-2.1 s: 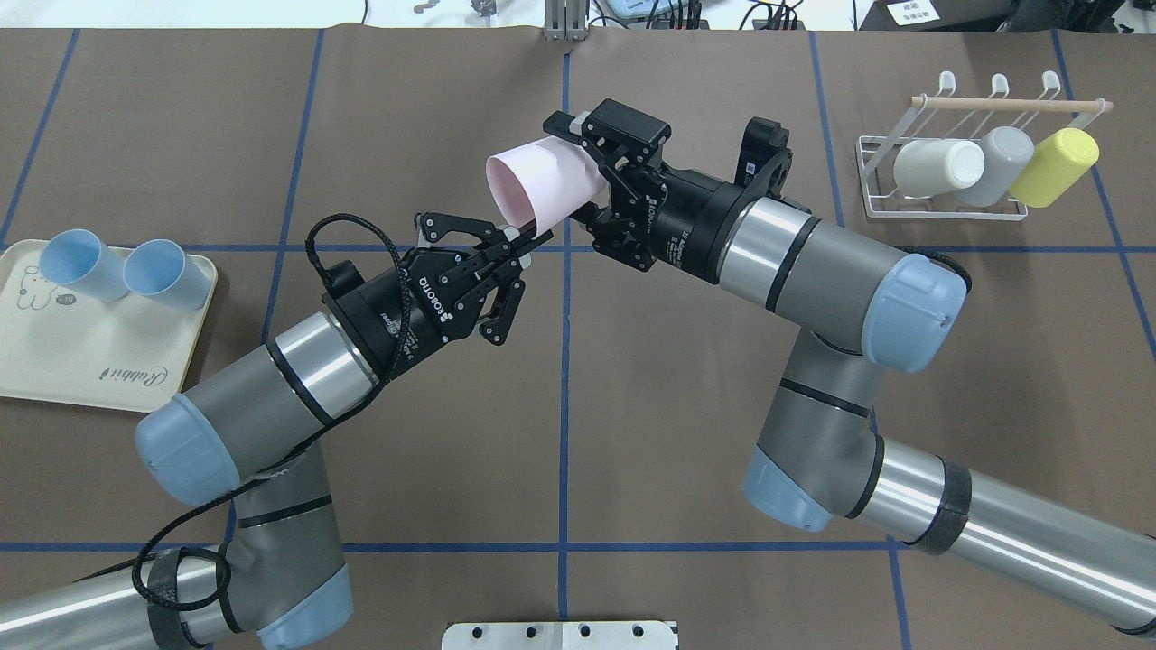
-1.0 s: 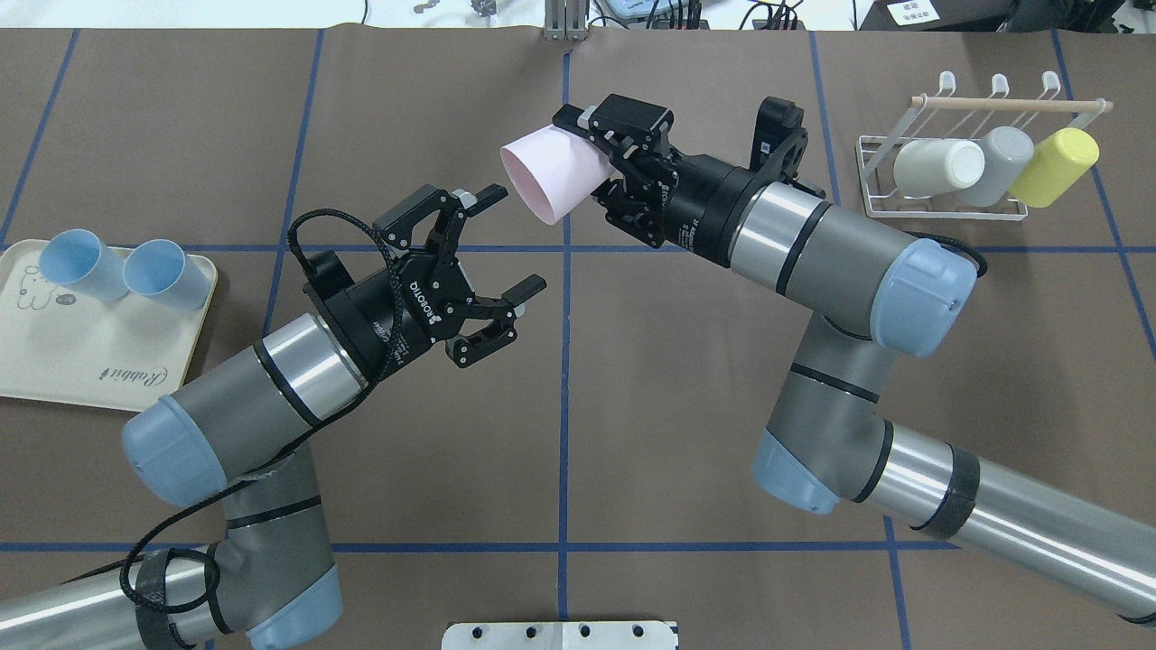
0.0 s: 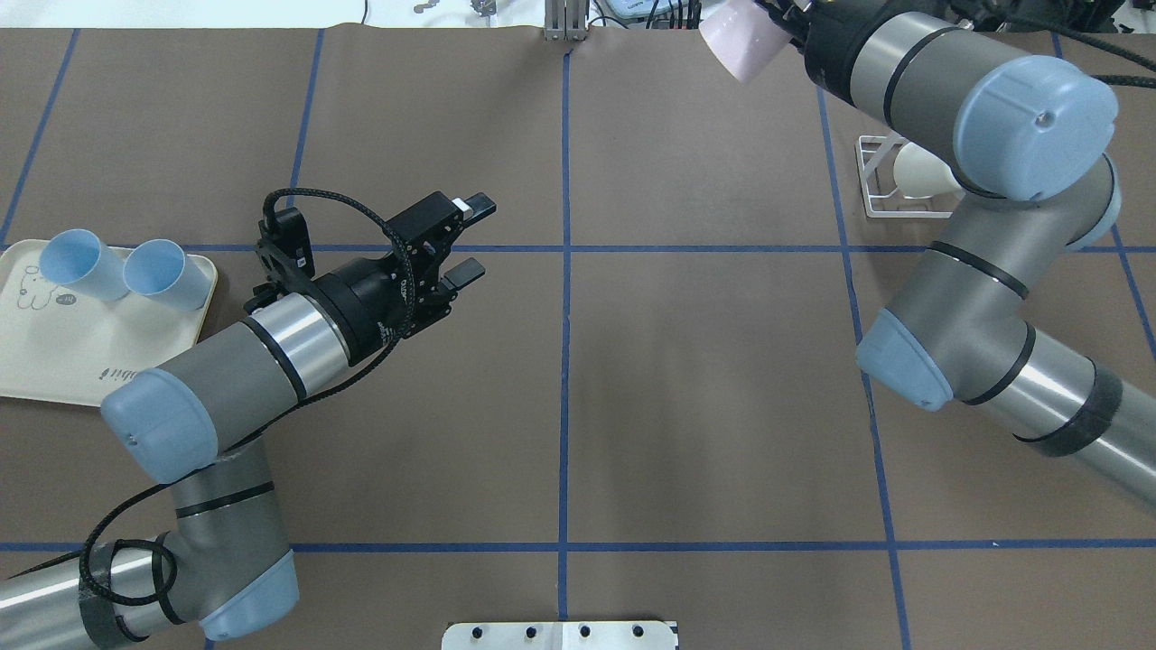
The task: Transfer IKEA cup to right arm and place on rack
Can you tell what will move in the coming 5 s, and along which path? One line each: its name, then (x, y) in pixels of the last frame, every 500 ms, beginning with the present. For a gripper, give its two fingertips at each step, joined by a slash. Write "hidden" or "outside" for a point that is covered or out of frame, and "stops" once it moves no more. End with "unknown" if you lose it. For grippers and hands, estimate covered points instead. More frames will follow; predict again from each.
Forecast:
pink cup: (746, 29) (875, 17) (1002, 18) (1062, 23) (1078, 31) (1070, 44) (1067, 55) (1067, 62) (1035, 96) (1024, 99) (1024, 99)
robot's left gripper: (482, 261)/(492, 203) (434, 232)/(468, 177) (386, 233)/(439, 186) (374, 238)/(430, 193) (367, 242)/(423, 198) (368, 245)/(424, 201) (369, 248)/(424, 203) (369, 248)/(425, 203) (370, 248)/(425, 202) (364, 247)/(420, 201) (293, 228)/(352, 183)
robot's right gripper: outside/(781, 27) outside outside outside (1068, 1)/(1121, 5) (1049, 23)/(1102, 27) (1044, 39)/(1096, 42) (1046, 47)/(1097, 50) (1039, 48)/(1110, 52) (1056, 20)/(1128, 23) outside

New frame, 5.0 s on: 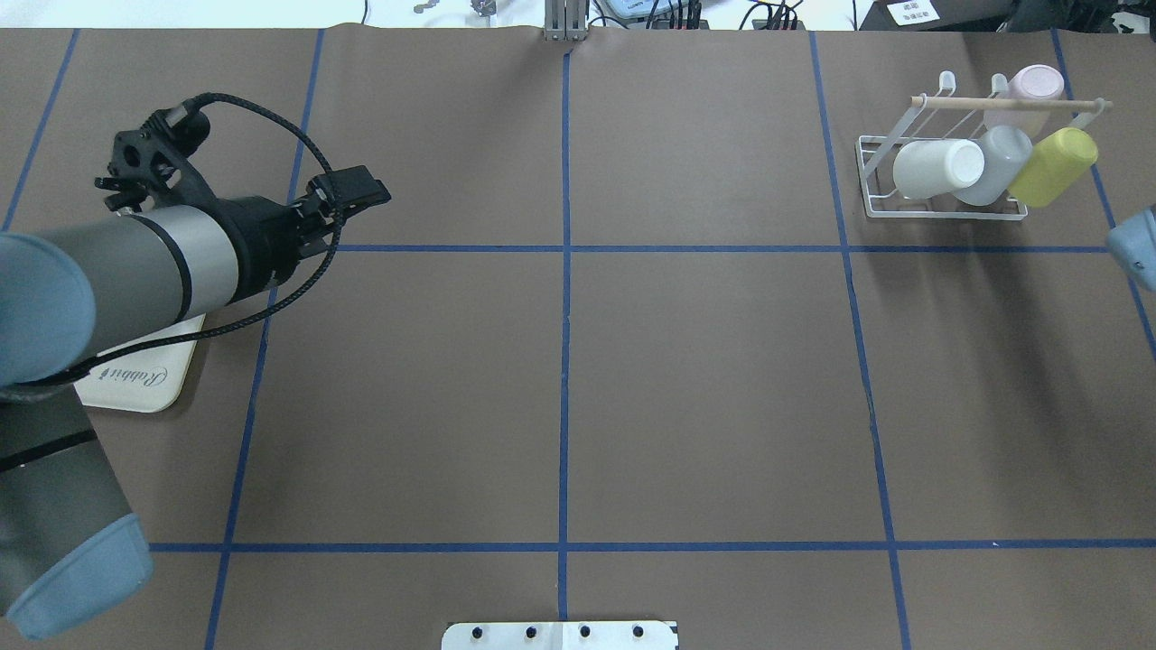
light blue cup: hidden hidden hidden (85, 265) (85, 265) (85, 265) (85, 265) (86, 265) (70, 257) (33, 233) (23, 123)
robot's left gripper: (283, 226)/(342, 182) (118, 218)/(189, 190) outside/(65, 209) outside/(53, 227) outside/(56, 235) outside/(57, 241) (6, 260)/(74, 256) (24, 268)/(76, 266) (52, 273)/(58, 273) outside outside
robot's right gripper: outside outside (841, 5)/(885, 62) (704, 57)/(748, 122) (671, 78)/(716, 140) (665, 83)/(711, 144) (664, 86)/(710, 147) (663, 90)/(709, 150) stops

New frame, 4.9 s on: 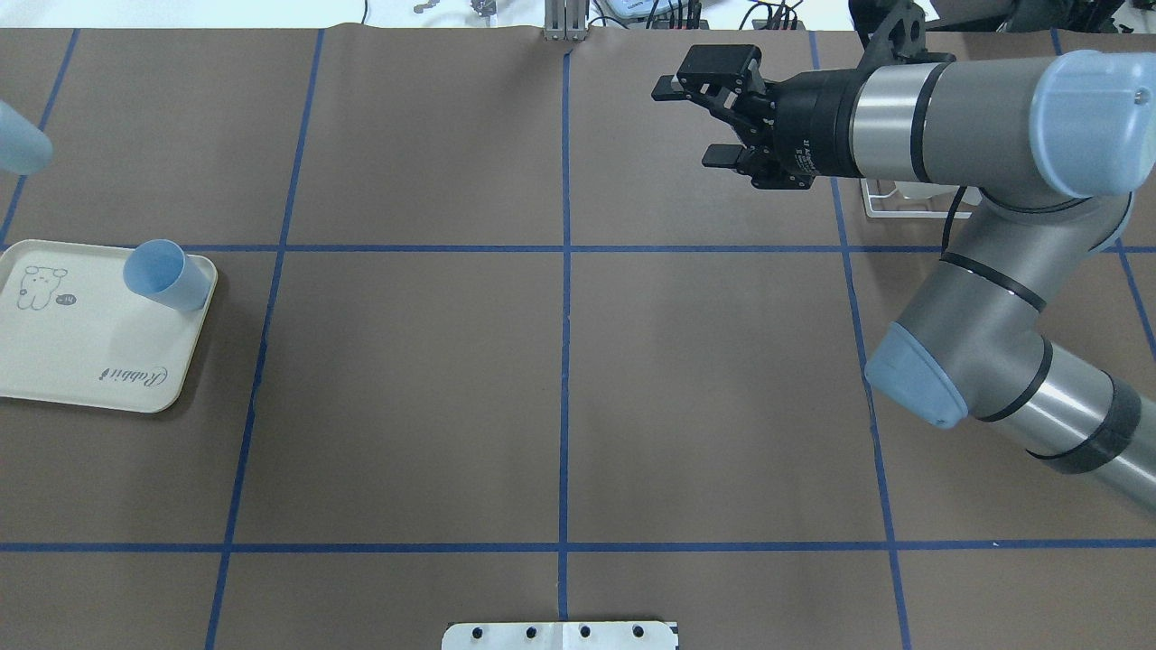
light blue cup: (4, 137) (96, 71) (215, 54) (321, 63) (381, 78) (448, 107) (505, 150) (546, 164) (565, 168) (577, 170) (579, 173)
robot's left gripper: outside (58, 89)/(59, 88) (199, 84)/(200, 82) (319, 102)/(319, 100) (377, 113)/(376, 111) (447, 148)/(446, 145) (510, 199)/(510, 197) (547, 209)/(546, 207) (563, 206)/(563, 204) (575, 215)/(575, 213) (578, 215)/(578, 214)
robot's right gripper: (659, 94)/(704, 155) (651, 91)/(691, 159) (636, 86)/(666, 164) (607, 98)/(624, 181) (609, 89)/(621, 173) (610, 92)/(621, 169) (602, 100)/(614, 176) (596, 112)/(610, 186) stops

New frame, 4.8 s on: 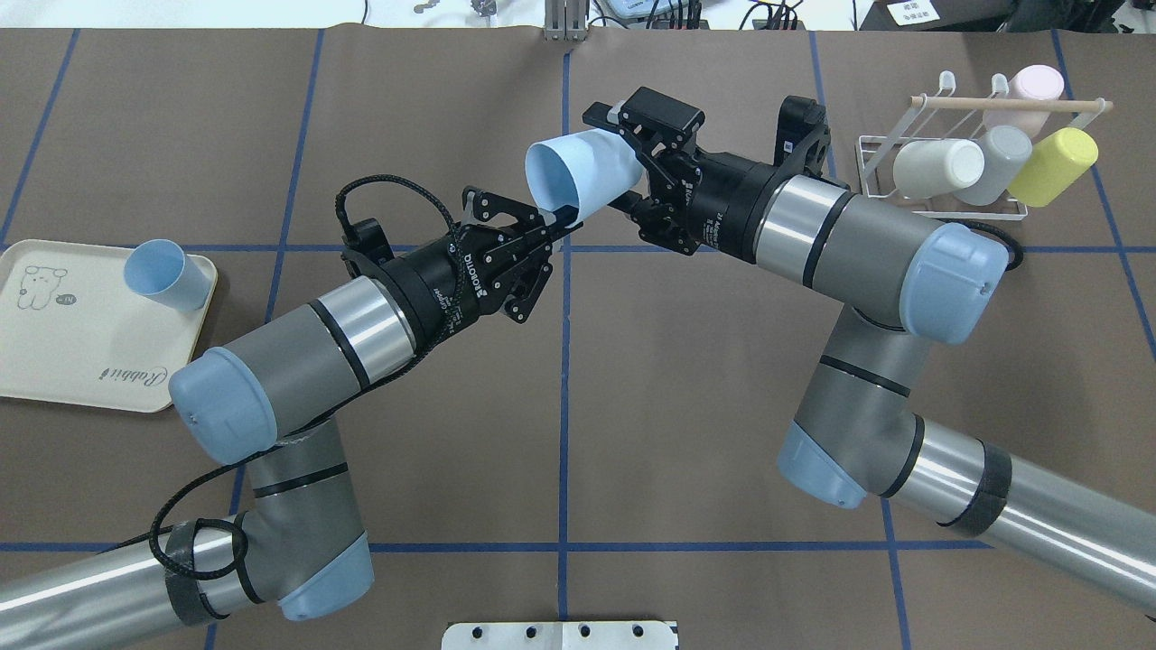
light blue cup: (583, 172) (575, 174) (578, 163) (607, 126) (707, 63) (810, 11) (901, 0) (962, 0) (989, 5) (996, 22) (1004, 37)
robot's left gripper: (578, 215)/(577, 213) (581, 225)/(577, 205) (580, 251)/(567, 176) (574, 254)/(561, 173) (564, 245)/(563, 171) (536, 221)/(552, 155) (482, 199)/(526, 140) (444, 190)/(497, 133) stops
robot's right gripper: (589, 116)/(604, 189) (582, 122)/(594, 179) (575, 121)/(586, 173) (610, 77)/(621, 129) (703, 12)/(721, 57) outside outside outside outside outside/(1042, 1) (987, 15)/(1041, 16)

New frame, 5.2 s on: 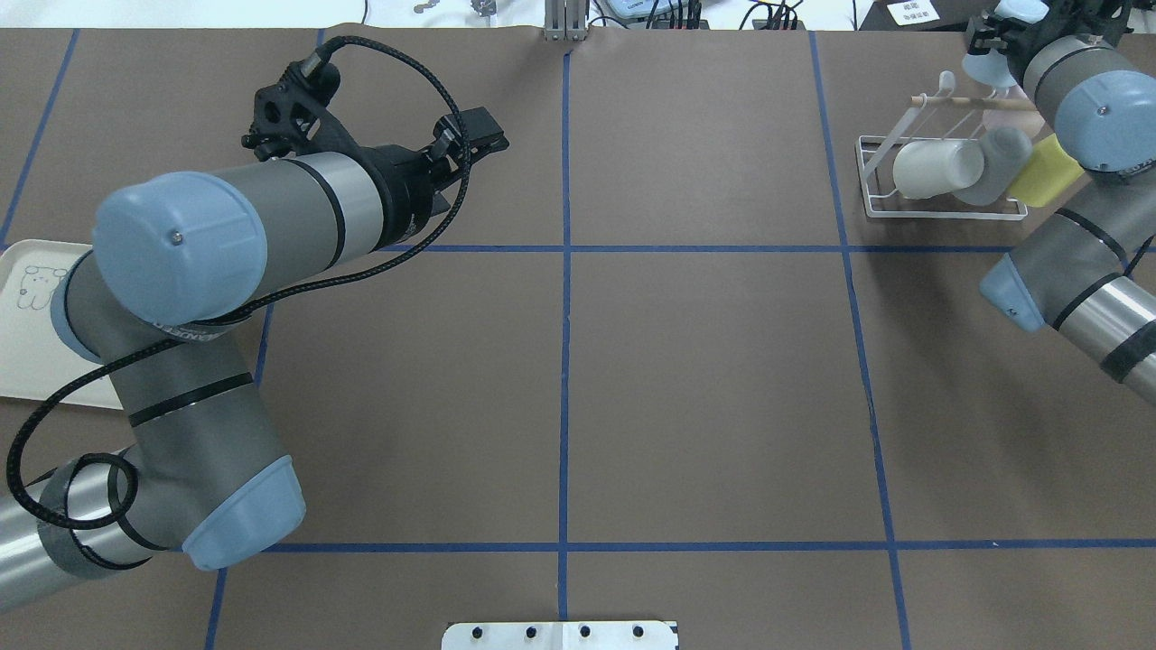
light blue cup: (1004, 42) (1001, 54) (1000, 65) (1000, 75) (990, 96) (984, 105) (984, 105) (984, 105) (984, 105) hidden hidden
robot's left gripper: (446, 197)/(499, 140) (446, 197)/(499, 141) (447, 198)/(499, 141) (447, 199)/(500, 142) (448, 197)/(500, 140) (446, 193)/(499, 134) (387, 180)/(444, 122) (227, 155)/(298, 114) (90, 151)/(168, 130) (58, 196)/(132, 184) (65, 223)/(135, 208)
robot's right gripper: (986, 19)/(1040, 19) (979, 31)/(1032, 31) (983, 48)/(1035, 48) (983, 52)/(1038, 50) (978, 53)/(1053, 48) (985, 20)/(1060, 16) outside outside/(961, 10) (727, 50)/(784, 92) (658, 88)/(712, 139) (638, 109)/(692, 159)

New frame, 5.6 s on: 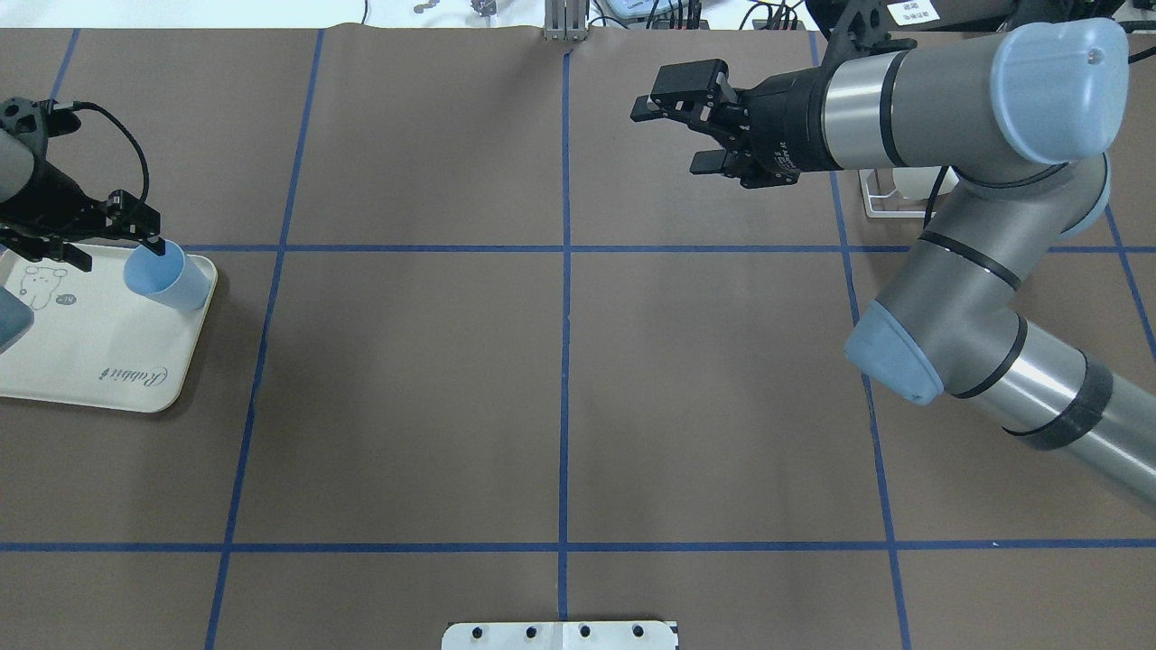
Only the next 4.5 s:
light blue cup: (166, 274) (166, 274) (166, 274) (159, 270) (139, 233) (94, 140) (113, 73) (213, 50) (306, 50) (365, 88)
robot's left gripper: (99, 263)/(166, 249) (98, 272)/(159, 260) (112, 284)/(166, 274) (138, 286)/(153, 283) (98, 256)/(99, 255) (32, 171)/(34, 170) (97, 89)/(98, 87) (219, 85)/(220, 82) (316, 93)/(316, 90) (377, 132)/(376, 129)
robot's right gripper: (637, 115)/(691, 164) (638, 116)/(691, 165) (638, 118)/(692, 166) (638, 117)/(692, 166) (635, 115)/(689, 164) (634, 115)/(688, 164) (629, 107)/(679, 163) (615, 114)/(660, 179) (585, 139)/(625, 210) (557, 146)/(588, 220)

